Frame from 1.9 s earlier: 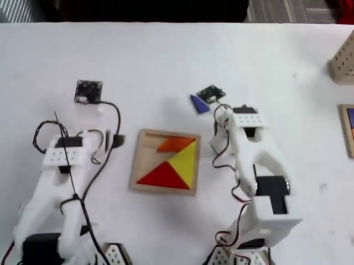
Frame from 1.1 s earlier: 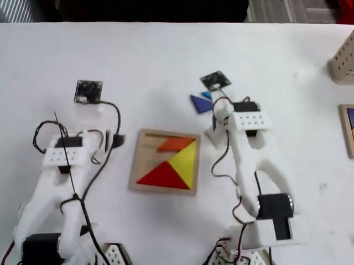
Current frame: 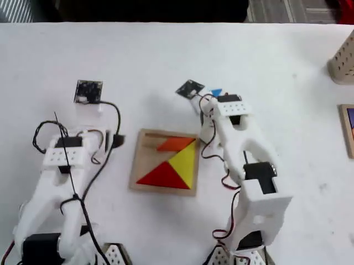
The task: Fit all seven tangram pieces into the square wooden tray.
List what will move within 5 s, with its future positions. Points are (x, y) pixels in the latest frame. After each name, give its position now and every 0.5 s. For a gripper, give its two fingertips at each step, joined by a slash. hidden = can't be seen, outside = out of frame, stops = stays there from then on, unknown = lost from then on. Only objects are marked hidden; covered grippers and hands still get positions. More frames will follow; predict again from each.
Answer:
left gripper: (92, 140)/(124, 140) (92, 140)/(124, 140) (92, 140)/(124, 140) (92, 140)/(124, 140) (92, 140)/(124, 140) (92, 140)/(119, 140) (93, 140)/(110, 140) stops
right gripper: (215, 142)/(224, 132) (216, 141)/(223, 134) (205, 137)/(210, 131) (181, 153)/(184, 146) (174, 163)/(174, 154) (178, 166)/(181, 158) (192, 180)/(200, 172) (196, 178)/(209, 167) (195, 180)/(207, 168) (195, 176)/(207, 164) (195, 173)/(206, 161)

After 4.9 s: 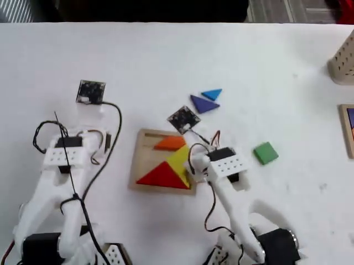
brown small triangle: (190, 174) (191, 177) (191, 178) hidden hidden hidden hidden hidden hidden (181, 172) hidden
right gripper: (195, 173)/(206, 161) (195, 174)/(207, 161) (192, 178)/(203, 164) (185, 185)/(192, 169) (185, 181)/(192, 165) (187, 183)/(193, 168) (189, 186)/(194, 171) (191, 189)/(195, 174) (189, 184)/(194, 172) (188, 179)/(192, 169) (170, 162)/(174, 153)

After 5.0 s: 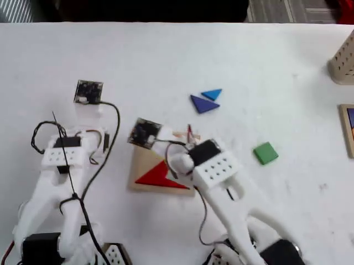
left gripper: (91, 140)/(108, 139) (91, 140)/(107, 139) (90, 139)/(106, 138) (89, 139)/(105, 137) (87, 136)/(103, 134) (76, 134)/(94, 130) (70, 134)/(87, 129) (64, 134)/(80, 128) (58, 134)/(74, 128) stops
right gripper: (170, 162)/(174, 153) (155, 154)/(156, 145) (153, 152)/(154, 143) (152, 150)/(153, 141) (144, 154)/(148, 146) (148, 153)/(153, 146) (153, 155)/(159, 148) (158, 157)/(164, 150) (163, 158)/(169, 152) stops

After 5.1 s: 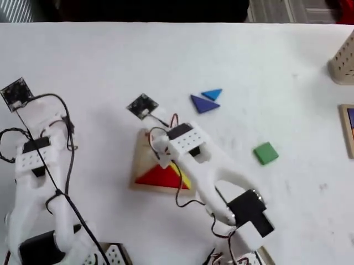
red large triangle: (163, 177) (163, 177) (168, 181) stops
right gripper: (164, 158)/(170, 151) (158, 165)/(164, 158) (159, 169)/(165, 161) (158, 162)/(164, 154) (158, 158)/(164, 151) (159, 157)/(165, 150) (160, 155)/(166, 148) (159, 159)/(166, 152) (159, 163)/(165, 156) (160, 164)/(167, 156) (186, 153)/(193, 146)

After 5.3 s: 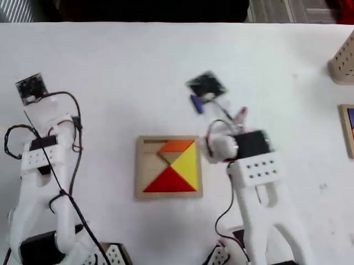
green square: hidden hidden hidden (265, 153) (265, 153) (265, 153) hidden hidden hidden (265, 160) hidden
left gripper: (63, 128)/(80, 121) (81, 134)/(112, 130) (89, 139)/(126, 137) (91, 145)/(127, 142) (91, 143)/(129, 142) (92, 142)/(132, 142) (92, 141)/(132, 142) (92, 140)/(132, 141) (92, 140)/(132, 140) (92, 140)/(132, 140) (85, 139)/(125, 136)
right gripper: (221, 142)/(229, 136) (249, 157)/(259, 154) (262, 162)/(276, 162) (265, 160)/(284, 161) (265, 154)/(284, 150) (264, 148)/(283, 138) (260, 151)/(279, 139) (255, 157)/(273, 142) (254, 160)/(271, 144) (257, 159)/(271, 145) (233, 160)/(246, 146)

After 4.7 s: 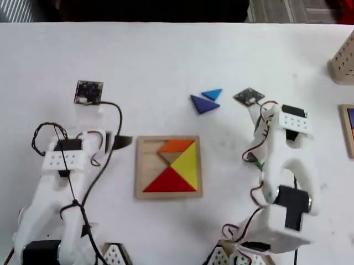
green square: (265, 160) hidden hidden hidden hidden hidden hidden hidden (157, 165) stops
left gripper: (92, 140)/(132, 140) (81, 138)/(120, 134) (70, 137)/(108, 127) (61, 136)/(98, 122) stops
right gripper: (257, 158)/(270, 145) (218, 161)/(230, 146) (178, 163)/(189, 148) (146, 166)/(157, 150) (146, 166)/(157, 151) (146, 166)/(157, 151) (152, 165)/(165, 150) (162, 162)/(177, 147) (174, 155)/(191, 141) (193, 126)/(212, 121) (212, 98)/(233, 100)

